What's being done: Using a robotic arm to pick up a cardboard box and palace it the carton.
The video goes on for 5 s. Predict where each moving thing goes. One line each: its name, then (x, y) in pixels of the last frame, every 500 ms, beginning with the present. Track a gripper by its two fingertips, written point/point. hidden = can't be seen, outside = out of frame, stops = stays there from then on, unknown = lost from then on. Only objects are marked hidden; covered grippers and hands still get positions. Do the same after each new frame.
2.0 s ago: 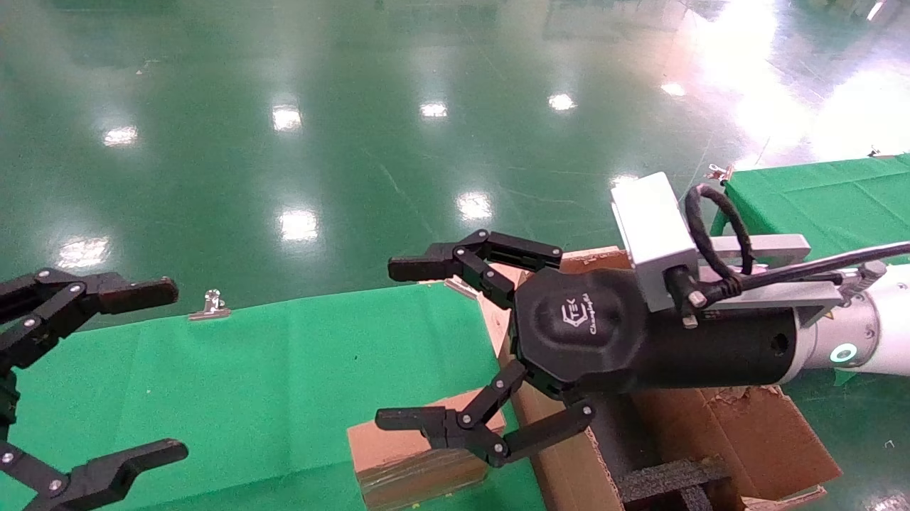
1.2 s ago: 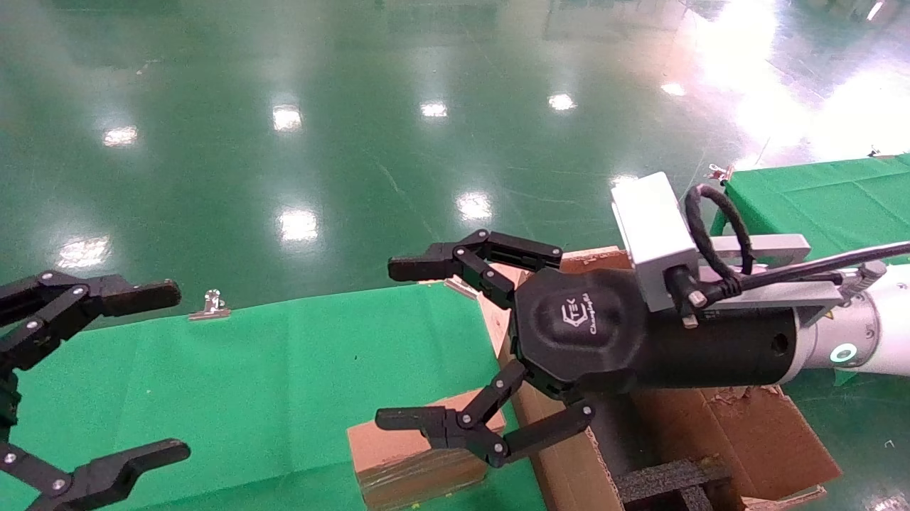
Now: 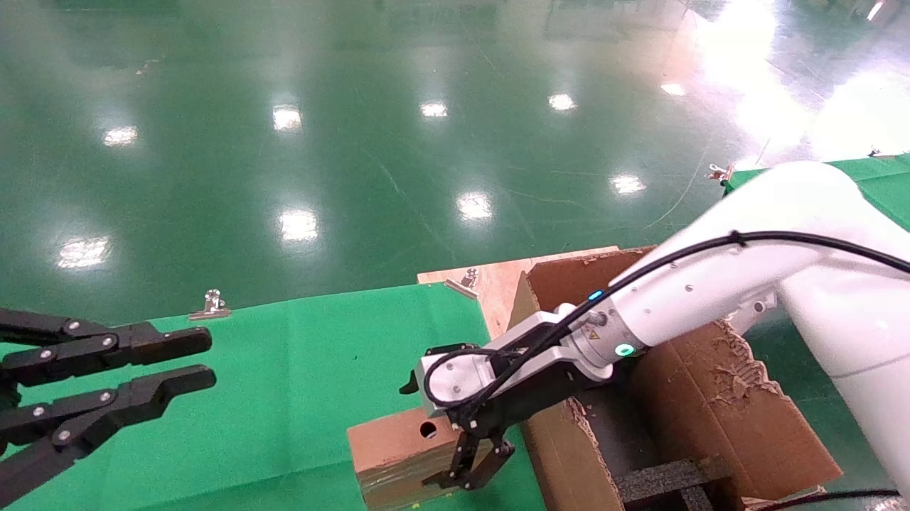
small brown cardboard box: (424, 449) (424, 449) (423, 447) (423, 445) (414, 418) (403, 286) (457, 245) (596, 275) (721, 309) (716, 319) (715, 324)
robot's left gripper: (140, 390)/(136, 346) (142, 372)/(141, 361) (142, 374)/(140, 359) (138, 399)/(132, 339) (122, 433)/(114, 317) (110, 449)/(102, 309) stops
robot's right gripper: (430, 468)/(410, 397) (446, 455)/(418, 391) (445, 454)/(419, 393) (438, 448)/(419, 403) (428, 421)/(419, 401) (420, 303)/(414, 288) (471, 244)/(465, 229) (638, 235)/(636, 221) (737, 310)/(735, 297) (738, 322)/(736, 310) (725, 311)/(730, 303)

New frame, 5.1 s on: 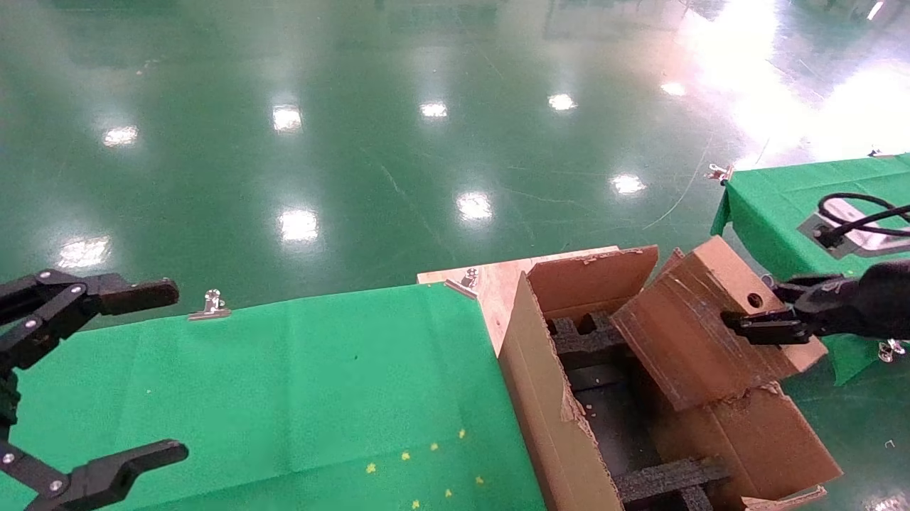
small brown cardboard box: (715, 325) (722, 335) (734, 352) (719, 370) (703, 385) (690, 392) (682, 400) (678, 403) (673, 404) (661, 409) (658, 410)
robot's right gripper: (727, 312)/(732, 305) (733, 313)/(739, 309) (743, 335)/(751, 332) (729, 355)/(736, 352) (709, 371)/(717, 368) (692, 382)/(699, 379) (679, 395)/(686, 393) (674, 399)/(681, 397) (672, 395)/(682, 391) (666, 378)/(690, 369) (619, 288)/(653, 272)

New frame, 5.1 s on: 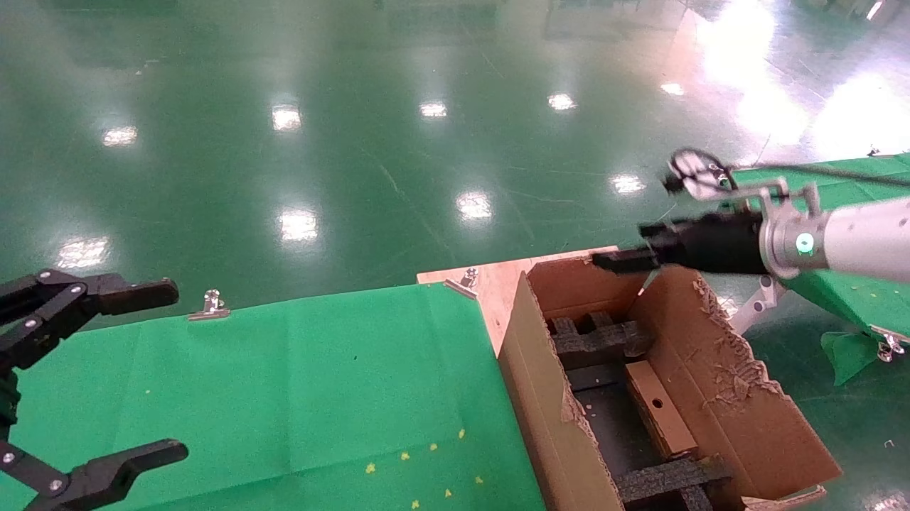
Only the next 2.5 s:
robot's right gripper: (599, 268)/(634, 250) (500, 238)/(528, 216) (472, 248)/(498, 222) (422, 281)/(444, 236) (391, 320)/(406, 250) (386, 363)/(394, 264)

